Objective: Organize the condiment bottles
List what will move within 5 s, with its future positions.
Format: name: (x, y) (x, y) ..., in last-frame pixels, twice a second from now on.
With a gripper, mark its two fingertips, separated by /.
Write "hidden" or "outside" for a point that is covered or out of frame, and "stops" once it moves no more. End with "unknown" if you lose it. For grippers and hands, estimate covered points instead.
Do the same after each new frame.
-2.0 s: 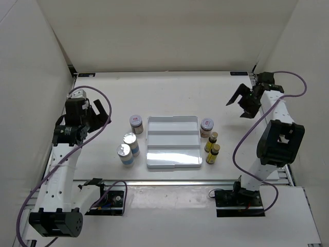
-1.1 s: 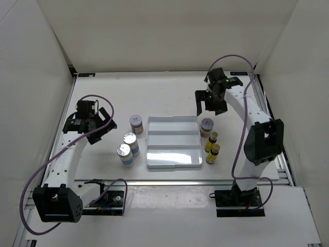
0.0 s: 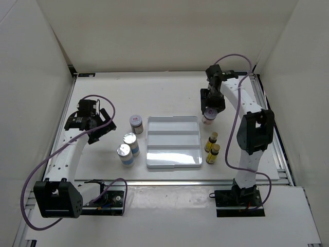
white-lidded spice jar: (209, 116) (191, 122) (188, 123) (192, 123) (193, 119) (192, 120) (192, 123) stops
robot's left gripper: (99, 139)/(114, 129) (98, 138)/(113, 129) (97, 138)/(113, 129) (98, 137)/(113, 128) (98, 135)/(113, 126) (98, 134)/(113, 125) (98, 134)/(113, 125) (101, 128)/(116, 119) (129, 105)/(145, 106) (126, 118)/(142, 119) (132, 121)/(143, 121)
robot's right gripper: (203, 113)/(215, 114) (180, 119)/(191, 118) (181, 118)/(191, 118) (186, 119)/(197, 118) (187, 114)/(198, 114) (187, 115)/(198, 115) (185, 117)/(200, 117) (189, 99)/(207, 100) (191, 102)/(210, 102) (196, 107)/(215, 109) (196, 108)/(214, 109)

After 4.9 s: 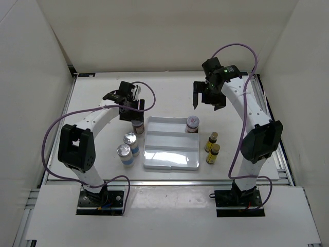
white-lidded spice jar: (138, 125) (138, 124) (139, 118) (136, 127) (129, 129) (123, 131) (120, 131) (120, 130) (121, 128) (124, 118) (127, 100)
robot's left gripper: (131, 120)/(143, 121) (132, 120)/(143, 120) (134, 109)/(139, 109) (138, 105)/(153, 107) (125, 116)/(141, 113) (116, 142)/(132, 137) (115, 135)/(130, 130) (115, 137)/(130, 131) (119, 135)/(130, 131) (121, 122)/(131, 116) (125, 107)/(132, 97)
robot's right gripper: (196, 108)/(214, 109) (196, 109)/(214, 111) (195, 111)/(213, 113) (195, 113)/(213, 115) (195, 115)/(213, 117) (195, 115)/(213, 117) (194, 117)/(212, 118) (195, 115)/(213, 117) (196, 114)/(214, 116) (196, 116)/(213, 118) (196, 118)/(214, 121)

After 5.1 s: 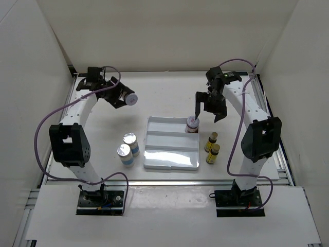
white-lidded spice jar: (128, 98) (144, 95) (153, 106) (158, 118) (154, 122) (153, 123) (156, 121) stops
robot's left gripper: (128, 103)/(133, 92) (146, 101)/(145, 88) (162, 111)/(161, 98) (160, 124)/(159, 111) (156, 126)/(155, 113) (154, 128)/(153, 115) (154, 126)/(153, 111) (146, 102)/(144, 85) (134, 100)/(137, 83) (104, 118)/(116, 104) (101, 130)/(115, 117)
robot's right gripper: (196, 118)/(214, 121) (198, 122)/(215, 125) (198, 124)/(216, 127) (199, 125)/(216, 128) (199, 125)/(217, 128) (199, 123)/(217, 127) (199, 123)/(217, 126) (200, 122)/(218, 125) (199, 128)/(217, 128) (203, 135)/(221, 135) (211, 138)/(217, 138)

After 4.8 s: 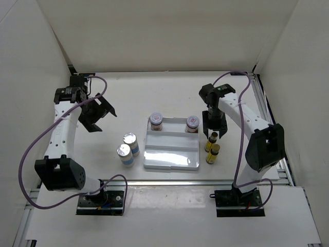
white-lidded spice jar: (192, 125) (192, 125) (187, 123) stops
small yellow-label bottle: (211, 142) (209, 133) (194, 128) (190, 132) (191, 135) stops
robot's left gripper: (102, 129)/(115, 116) (101, 132)/(115, 119) (100, 134)/(114, 121) (99, 137)/(113, 124) (98, 138)/(113, 125) (98, 138)/(113, 125) (98, 138)/(113, 126) (92, 140)/(109, 129) (88, 150)/(107, 142) (94, 152)/(113, 149) (93, 153)/(112, 150)
robot's right gripper: (209, 138)/(219, 138) (211, 135)/(217, 135) (194, 120)/(200, 120) (189, 124)/(195, 124) (190, 133)/(196, 132) (184, 128)/(202, 127) (201, 124)/(221, 128) (218, 147)/(238, 154) (220, 148)/(239, 155) (213, 151)/(231, 154) (208, 148)/(225, 150)

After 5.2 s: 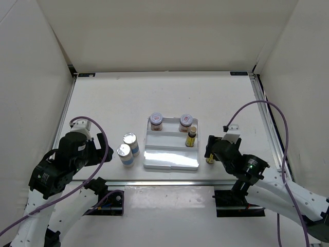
small yellow-label bottle: (213, 154) hidden hidden (215, 134) hidden (160, 136) (160, 134) stops
robot's left gripper: (93, 153)/(112, 150) (93, 153)/(112, 150) (92, 154)/(111, 151) (92, 154)/(111, 151) (92, 154)/(111, 152) (91, 155)/(110, 152) (91, 155)/(110, 152) (91, 155)/(110, 152) (103, 150)/(121, 148) (115, 147)/(132, 144) (114, 147)/(132, 144)
robot's right gripper: (207, 146)/(224, 148) (210, 149)/(223, 151) (215, 148)/(223, 149) (219, 133)/(227, 134) (185, 120)/(193, 118) (158, 131)/(165, 127) (156, 129)/(162, 126) (155, 132)/(169, 127) (176, 118)/(197, 113) (224, 138)/(244, 135) (229, 138)/(251, 138)

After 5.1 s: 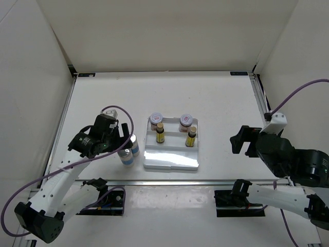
silver-lidded blue-label shaker: (125, 155) (125, 155) (126, 155) (127, 156) (134, 157) (153, 151) (180, 149) (184, 151) stops
robot's left gripper: (114, 147)/(132, 144) (118, 153)/(136, 152) (118, 153)/(133, 152) (118, 152)/(131, 152) (122, 153)/(135, 152) (143, 145)/(156, 146) (172, 142)/(185, 146) (178, 142)/(190, 146) (167, 138)/(186, 144) (119, 144)/(138, 143) (115, 144)/(134, 142)
robot's right gripper: (231, 137)/(253, 138) (230, 136)/(252, 137) (230, 136)/(252, 137) (227, 136)/(250, 137) (227, 137)/(250, 137) (226, 138)/(249, 137) (230, 146)/(252, 146) stops

